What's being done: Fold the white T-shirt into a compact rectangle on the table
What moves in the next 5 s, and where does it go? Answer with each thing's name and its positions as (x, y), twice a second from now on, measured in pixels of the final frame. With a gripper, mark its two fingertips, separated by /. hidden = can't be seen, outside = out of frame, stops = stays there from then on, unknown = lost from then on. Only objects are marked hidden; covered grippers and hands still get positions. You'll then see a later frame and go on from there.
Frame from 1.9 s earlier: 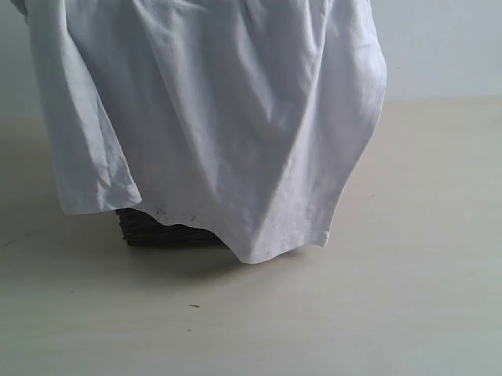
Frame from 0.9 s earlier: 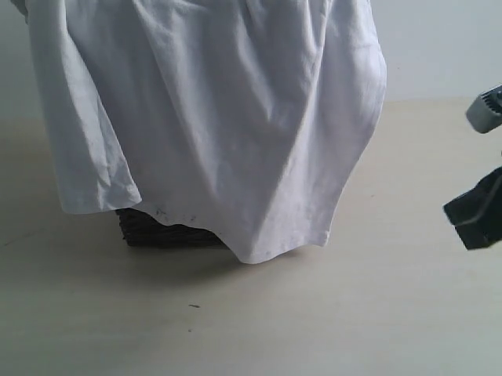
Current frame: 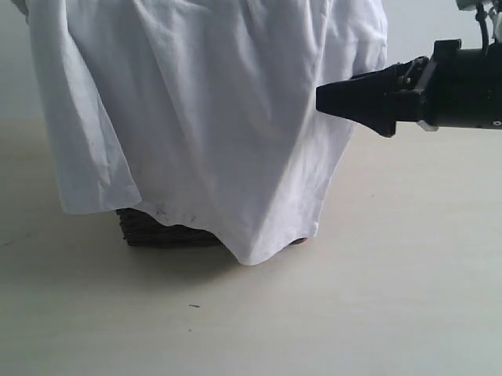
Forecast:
white T-shirt: (209, 103) (216, 83) (286, 49) (424, 63) (429, 141) (294, 161) (272, 217) (254, 224) (248, 188) (237, 207) (197, 213)
dark brown wicker basket: (198, 106) (193, 106) (204, 111) (224, 119) (224, 119) (224, 119) (227, 116) (225, 102) (226, 90) (227, 86) (227, 86)
robot's right gripper: (316, 98)/(349, 87) (316, 69)/(316, 69) outside outside outside outside (322, 100)/(322, 99) (260, 44)/(261, 43) (259, 4)/(260, 4) (277, 95)/(277, 93) outside

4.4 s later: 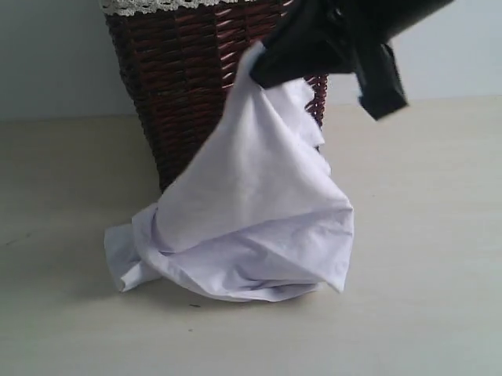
white T-shirt: (249, 208) (188, 204) (232, 249) (276, 294) (302, 321) (302, 321) (302, 321) (299, 315) (290, 305) (315, 297) (347, 303)
robot's right gripper: (255, 67)/(255, 66) outside (290, 117)/(289, 116) (368, 171)/(368, 159) (323, 146)/(347, 97) outside outside outside (326, 214)/(326, 212) (396, 189)/(396, 188) outside

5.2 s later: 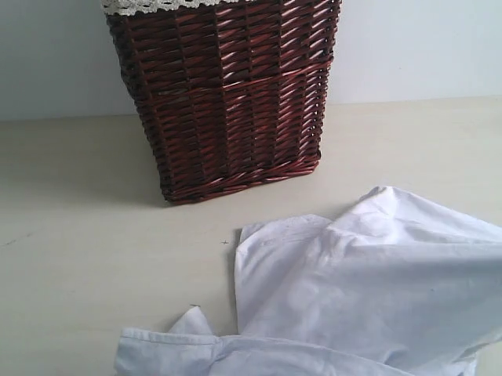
white T-shirt: (357, 309) (359, 309) (361, 309) (361, 309) (306, 282) (243, 258) (243, 258) (243, 258) (242, 255) (243, 275) (258, 280)
robot's right gripper: outside outside/(500, 229) (253, 237)/(261, 203) (280, 264)/(280, 254) (224, 173)/(224, 171) (248, 161)/(258, 136) (291, 225)/(279, 176) (312, 361)/(294, 313) (303, 300)/(302, 298) (330, 367)/(328, 364) (292, 300)/(285, 252)

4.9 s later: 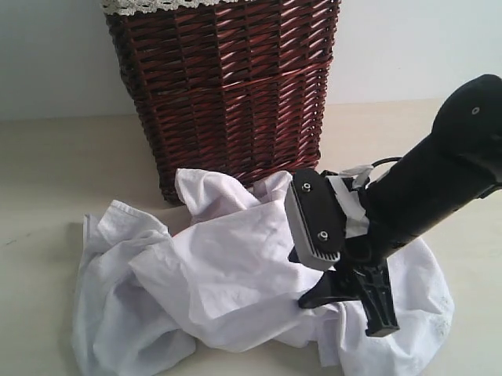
white T-shirt: (257, 280) (259, 280) (268, 276) (277, 272) (278, 271) (278, 271) (275, 266) (273, 266) stops
robot's right gripper: (304, 306)/(293, 262) (304, 196)/(315, 152) (378, 264)/(378, 263) (419, 236)/(419, 236) (420, 191)/(420, 191) (426, 361)/(413, 334) (405, 281)/(405, 280) (418, 368)/(400, 331) (426, 374)/(414, 339) (406, 334)/(405, 310) (407, 313)/(407, 311)

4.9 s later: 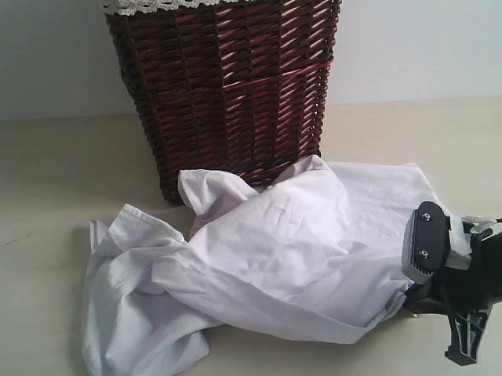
white T-shirt: (265, 259) (296, 277) (322, 291) (322, 291) (322, 292) (321, 294) (321, 293) (322, 292) (322, 291) (316, 293) (306, 298)
robot's right gripper: (405, 305)/(406, 303) outside outside (465, 213)/(489, 195) (462, 232)/(472, 229) (451, 215)/(452, 214) (417, 324)/(413, 303) (461, 196)/(484, 173) (470, 245)/(477, 240) (447, 279)/(447, 273) (394, 337)/(390, 305)

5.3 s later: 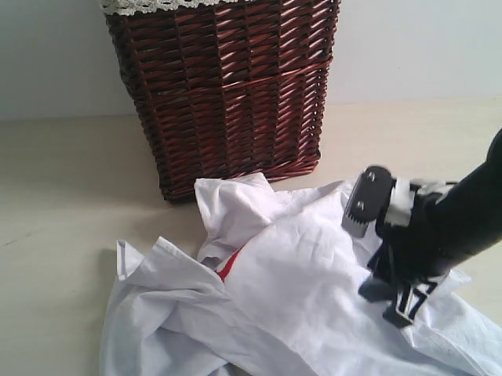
robot's right gripper: (363, 308)/(372, 279) (436, 238)/(457, 219) (432, 274)/(444, 270) (387, 234)/(388, 234) (432, 254)/(466, 257) (422, 271)/(452, 285) (417, 253)/(418, 254) (347, 226)/(348, 227) (341, 183)/(369, 164) (407, 228)/(419, 194) (382, 247)/(392, 222)

